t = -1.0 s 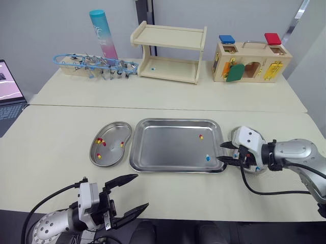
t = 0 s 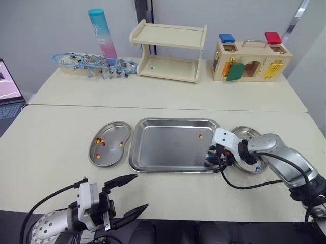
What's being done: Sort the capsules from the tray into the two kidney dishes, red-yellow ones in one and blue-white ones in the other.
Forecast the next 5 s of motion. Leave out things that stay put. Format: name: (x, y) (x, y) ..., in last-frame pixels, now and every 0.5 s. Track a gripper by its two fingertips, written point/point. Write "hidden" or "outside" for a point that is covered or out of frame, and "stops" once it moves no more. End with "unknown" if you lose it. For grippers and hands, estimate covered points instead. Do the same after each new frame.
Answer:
blue-white capsule: (208, 158) (207, 157) (206, 157) (204, 155) (215, 153) (250, 159) (245, 158) stops
left gripper: (138, 175)/(149, 204) (140, 176)/(151, 205) (141, 176)/(151, 204) (141, 176)/(152, 204) (144, 174)/(154, 204) (152, 172)/(160, 204) (142, 174)/(150, 204) (83, 165)/(100, 180) (33, 161)/(58, 163) (23, 172)/(49, 172) (34, 167)/(59, 168)
right gripper: (208, 151)/(205, 159) (208, 153)/(205, 161) (207, 153)/(204, 161) (205, 154)/(204, 156) (216, 152)/(215, 155) (253, 157)/(252, 161) (256, 153)/(252, 161) (273, 152)/(265, 167) (286, 153)/(274, 173) (270, 160)/(260, 182) (223, 166)/(212, 189)

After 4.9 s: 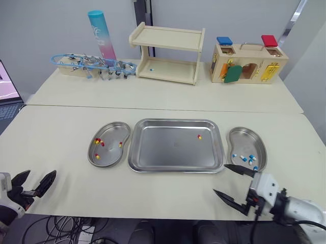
red-yellow capsule: (201, 137) (201, 137) (201, 137) (201, 137) (201, 137) (201, 137) (201, 137) (201, 137) (201, 138) (188, 137) (142, 130)
left gripper: (31, 170)/(56, 170) (47, 154)/(71, 160) (64, 138)/(86, 149) (137, 130)/(151, 147) (165, 125)/(177, 143) (180, 122)/(193, 138) (190, 126)/(202, 141) (198, 130)/(207, 144) (202, 136)/(205, 141) (189, 135)/(191, 139) (141, 126)/(145, 131)
right gripper: (224, 165)/(213, 189) (220, 167)/(208, 189) (215, 169)/(203, 190) (218, 165)/(203, 184) (222, 162)/(204, 180) (223, 162)/(205, 180) (223, 164)/(204, 181) (222, 165)/(204, 181) (221, 166)/(203, 182) (218, 164)/(201, 181) (206, 161)/(193, 183)

